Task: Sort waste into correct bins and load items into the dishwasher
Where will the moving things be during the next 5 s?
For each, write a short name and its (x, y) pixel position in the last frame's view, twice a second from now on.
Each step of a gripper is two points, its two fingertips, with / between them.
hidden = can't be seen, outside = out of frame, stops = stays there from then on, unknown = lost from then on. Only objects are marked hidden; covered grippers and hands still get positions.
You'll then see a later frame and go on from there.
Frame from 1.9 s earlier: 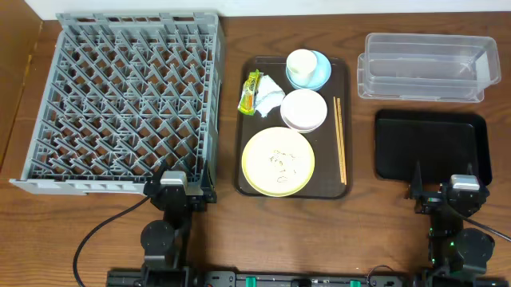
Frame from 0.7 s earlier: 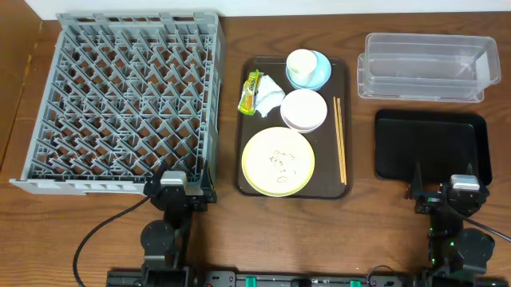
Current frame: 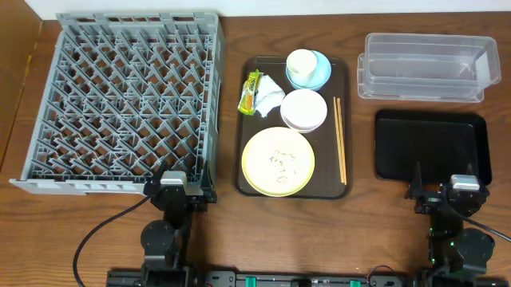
robot's left gripper: (167, 159)/(207, 162) (167, 159)/(207, 162) (210, 158)/(243, 179) (221, 155)/(252, 191) (223, 129)/(253, 145) (236, 129)/(261, 146) (246, 137)/(269, 155) (271, 157)/(302, 174) (266, 133)/(306, 146) (282, 104)/(322, 116) (292, 98)/(328, 110)

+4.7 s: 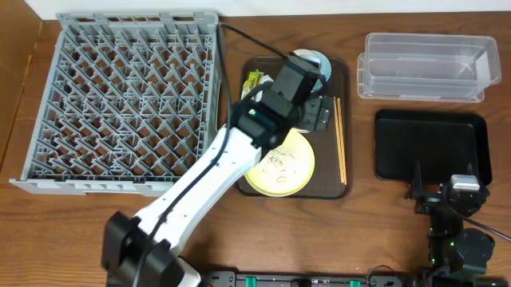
robot's left gripper: (291, 89)/(331, 103) (277, 96)/(310, 108) (148, 107)/(194, 96) (72, 184)/(98, 143) (68, 199)/(84, 154) stops
robot's right gripper: (418, 161)/(467, 165) (418, 161)/(467, 165) (418, 161)/(467, 165) (418, 161)/(467, 165) (406, 158)/(454, 154) (437, 187)/(458, 156) (475, 132)/(491, 109) (322, 50)/(350, 38) (248, 88)/(279, 66) (236, 106)/(258, 93) (254, 114)/(272, 105)

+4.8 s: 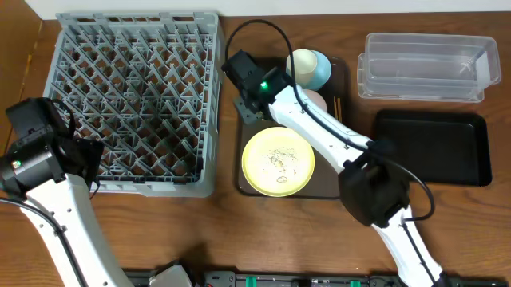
yellow-green snack wrapper: hidden hidden hidden (250, 93) (250, 94) (250, 94) (250, 94) (250, 94) (250, 94) (250, 94) (256, 84)
robot's right gripper: (248, 110)/(266, 101) (256, 114)/(275, 104) (266, 111)/(273, 107) (269, 97)/(269, 97) (316, 36)/(316, 36) (420, 22)/(420, 22) (405, 46)/(443, 58) (314, 44)/(343, 45) (241, 88)/(264, 87) (241, 104)/(259, 105) (258, 107)/(258, 107)

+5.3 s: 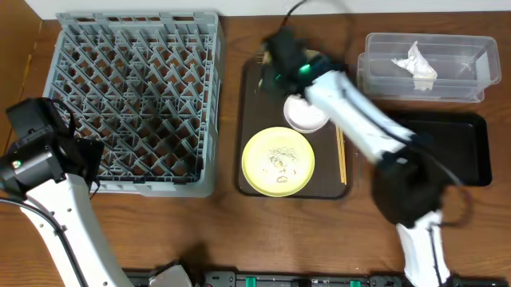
yellow-green snack wrapper: (264, 68) (346, 75) (427, 82) (443, 85) stops
pale pink bowl: (307, 111) (307, 111) (307, 111) (307, 111) (307, 111) (307, 111) (307, 111) (308, 111) (310, 108) (270, 91) (205, 78)
robot's right gripper: (276, 78)/(276, 78) (404, 39)/(404, 39) (431, 40)/(451, 63) (350, 47)/(380, 56) (275, 105)/(308, 91) (286, 109)/(306, 105) (280, 123)/(300, 120) (284, 122)/(297, 120) (292, 120)/(292, 120) (267, 70)/(267, 70) (186, 86)/(186, 86)

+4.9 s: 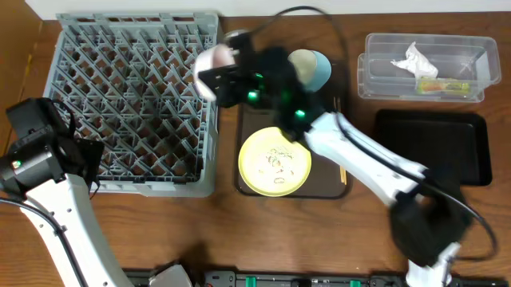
pale pink bowl: (215, 72) (164, 104) (112, 137) (115, 141) (137, 125) (141, 125) stops
white cup: (302, 66) (302, 66) (302, 66) (302, 66) (302, 66) (302, 66) (302, 66) (301, 68) (290, 68) (289, 68) hidden
light blue bowl: (308, 72) (308, 72) (308, 72) (308, 72) (308, 72) (308, 72) (308, 72) (307, 72) (296, 70) (296, 70) hidden
robot's right gripper: (197, 78)/(197, 78) (113, 89)/(113, 89) (96, 143)/(96, 143) (111, 143)/(111, 143) (150, 111)/(153, 112) (190, 44)/(199, 45) (287, 48)/(303, 51) (291, 59)/(304, 59) (278, 64)/(294, 63) (270, 60)/(287, 58) (276, 74)/(283, 73)

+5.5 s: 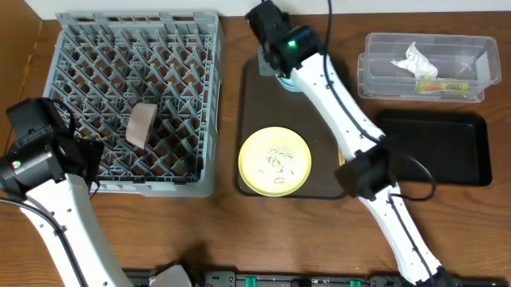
pale pink bowl: (141, 125) (141, 125) (141, 125) (148, 128) (148, 128) (148, 129) (148, 137) stops
white cup: hidden (187, 1) (129, 77) (144, 90) (151, 80) (144, 89) (139, 95) (148, 88) (156, 88) (165, 96) (173, 103)
robot's right gripper: (278, 55)/(278, 55) outside (137, 79)/(137, 79) (150, 85)/(150, 85) (154, 73)/(154, 73) (147, 86)/(147, 86) (146, 93)/(146, 93) (159, 90)/(159, 90) (172, 76)/(180, 79) (183, 43)/(196, 45) (254, 53)/(275, 58)

